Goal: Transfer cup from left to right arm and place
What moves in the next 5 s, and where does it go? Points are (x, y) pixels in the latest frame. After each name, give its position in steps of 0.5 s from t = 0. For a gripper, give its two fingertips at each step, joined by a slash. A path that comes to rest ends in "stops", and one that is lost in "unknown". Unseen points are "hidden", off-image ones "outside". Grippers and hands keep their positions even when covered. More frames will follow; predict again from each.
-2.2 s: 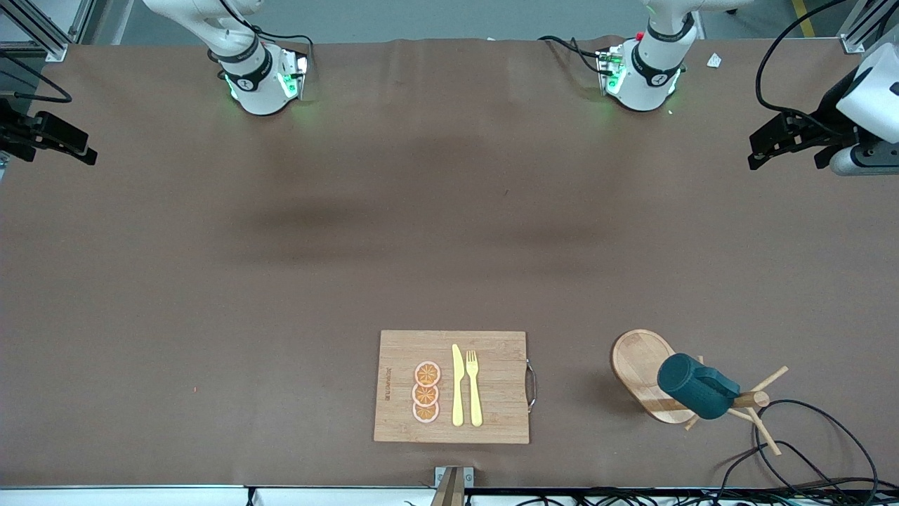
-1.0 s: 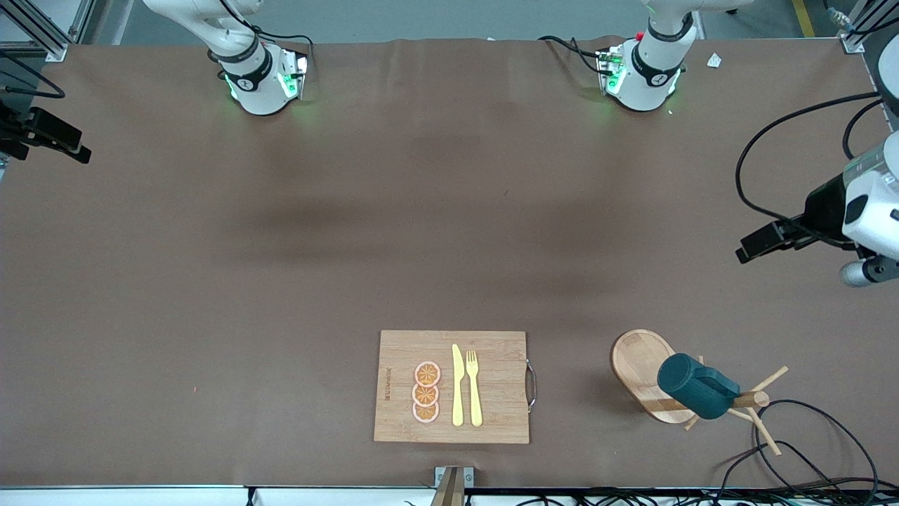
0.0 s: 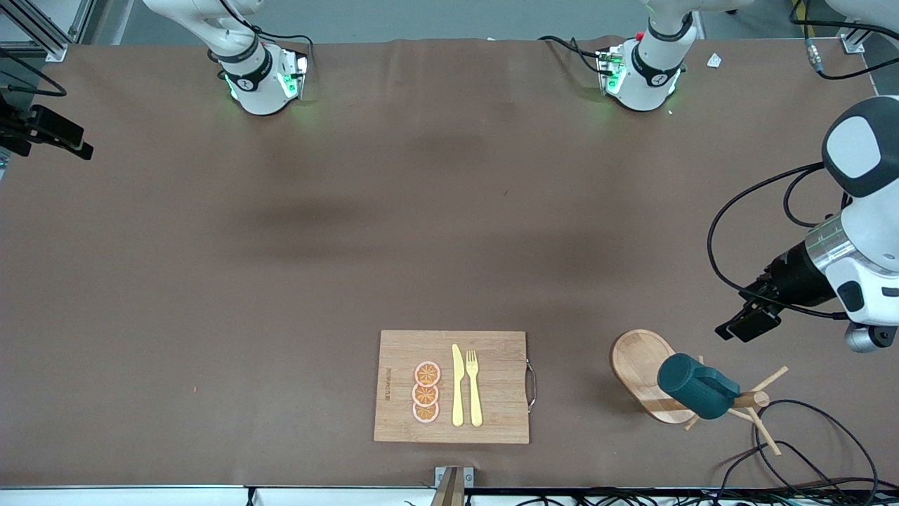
robot's left gripper: (720, 334)/(741, 299) (713, 350)/(726, 313) (723, 376)/(727, 336) (718, 396)/(719, 354) (707, 404)/(706, 362) (700, 408)/(698, 366) (693, 410)/(690, 368) (689, 410)/(686, 369) (688, 409)/(685, 372) (686, 406)/(684, 370) (685, 391)/(685, 354)

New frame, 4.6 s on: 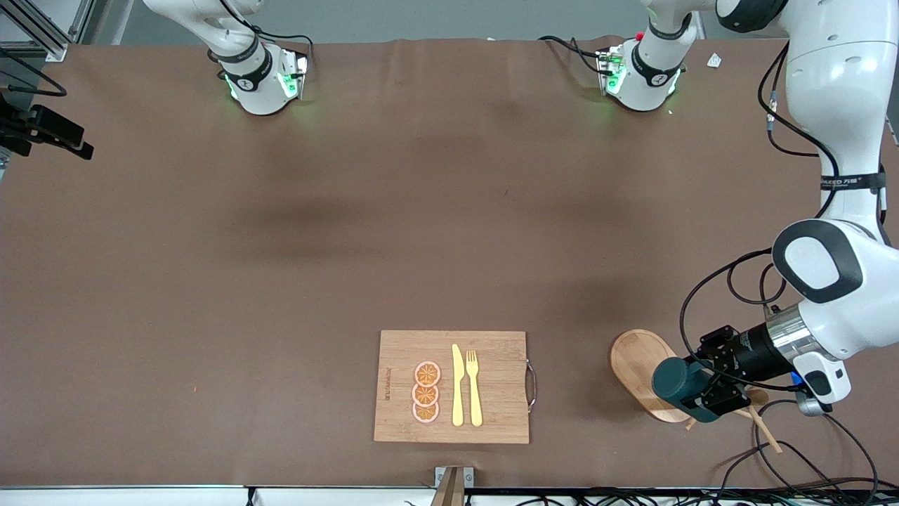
dark teal cup: (687, 388) (686, 371) (654, 346) (604, 323) (554, 300) (528, 294) (519, 297) (513, 299) (505, 305) (500, 311) (493, 309)
robot's left gripper: (685, 404)/(684, 367) (685, 386)/(685, 349) (647, 361)/(654, 323) (593, 334)/(607, 298) (535, 308)/(557, 275) (505, 298)/(531, 270) (493, 297)/(522, 271) (482, 296)/(513, 273) (482, 305)/(514, 286) (480, 315)/(511, 298) (478, 316)/(510, 299)

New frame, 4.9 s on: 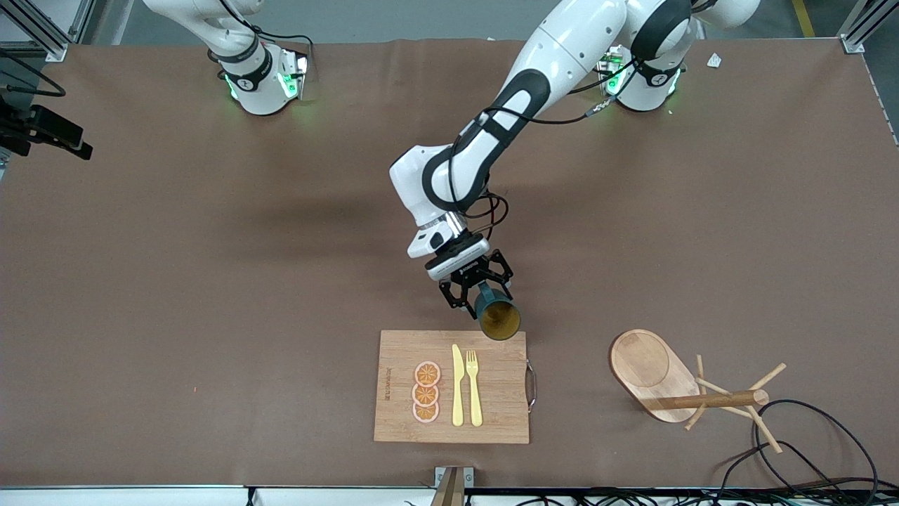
dark teal cup: (496, 313) (485, 294) (475, 277) (468, 271) (462, 264) stops
robot's left gripper: (477, 316)/(509, 299) (480, 308)/(509, 289) (456, 283)/(485, 266) (445, 269)/(473, 254) (432, 254)/(465, 239) (418, 210)/(448, 193) (412, 191)/(443, 169) (458, 219)/(495, 188) (523, 266)/(566, 235) (611, 294)/(662, 269) (701, 276)/(759, 262)
robot's right gripper: (30, 151)/(88, 154) (30, 151)/(88, 154) (30, 151)/(88, 154) (30, 151)/(88, 154) (30, 151)/(88, 154) (27, 152)/(85, 155) (60, 197)/(112, 202) (120, 240)/(164, 241) (244, 244)/(286, 249) (340, 245)/(380, 249) (390, 247)/(428, 251)

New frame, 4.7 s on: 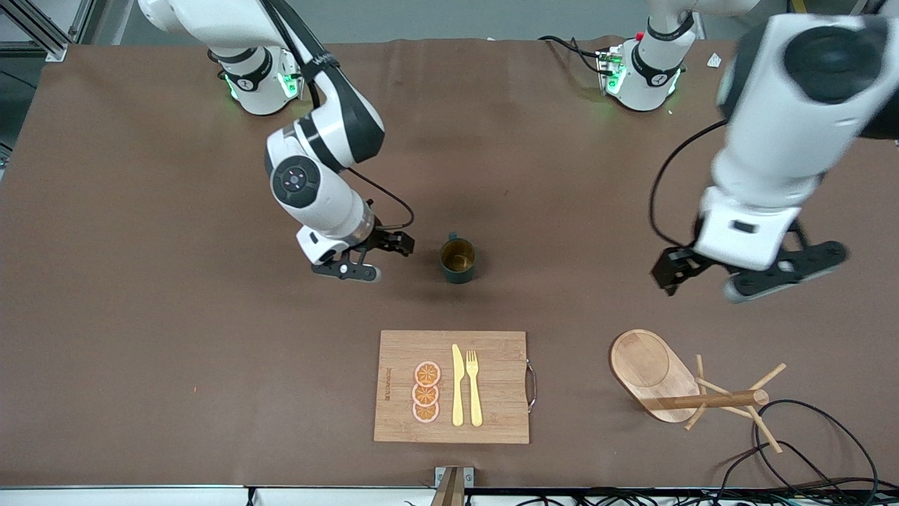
dark teal cup: (458, 260) (458, 260) (458, 260) (447, 262) (417, 267) (382, 271) (306, 266) (225, 266) (180, 272) (195, 283) (201, 285)
robot's left gripper: (667, 291)/(722, 271) (718, 250)/(777, 242) (740, 176)/(800, 175) (740, 160)/(799, 159) (745, 159)/(803, 157) stops
robot's right gripper: (365, 247)/(404, 251) (410, 246)/(447, 249) (419, 252)/(456, 254) (429, 259)/(447, 260) (429, 265)/(431, 265) (364, 275)/(365, 274) (285, 275)/(286, 274) (208, 279)/(209, 278) (156, 287)/(157, 285) (182, 298)/(182, 296) (184, 302)/(187, 292)

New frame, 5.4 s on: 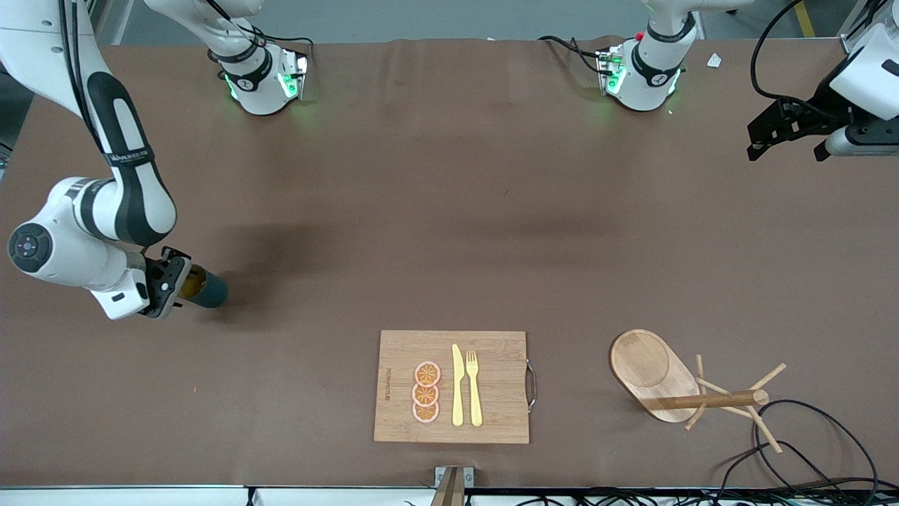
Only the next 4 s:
robot's right gripper: (177, 302)/(191, 273) (141, 281)/(174, 251) (100, 253)/(144, 232) (71, 228)/(120, 221) (45, 219)/(97, 215) (44, 207)/(96, 205) (38, 183)/(92, 182) (31, 161)/(88, 159) (35, 149)/(91, 147)

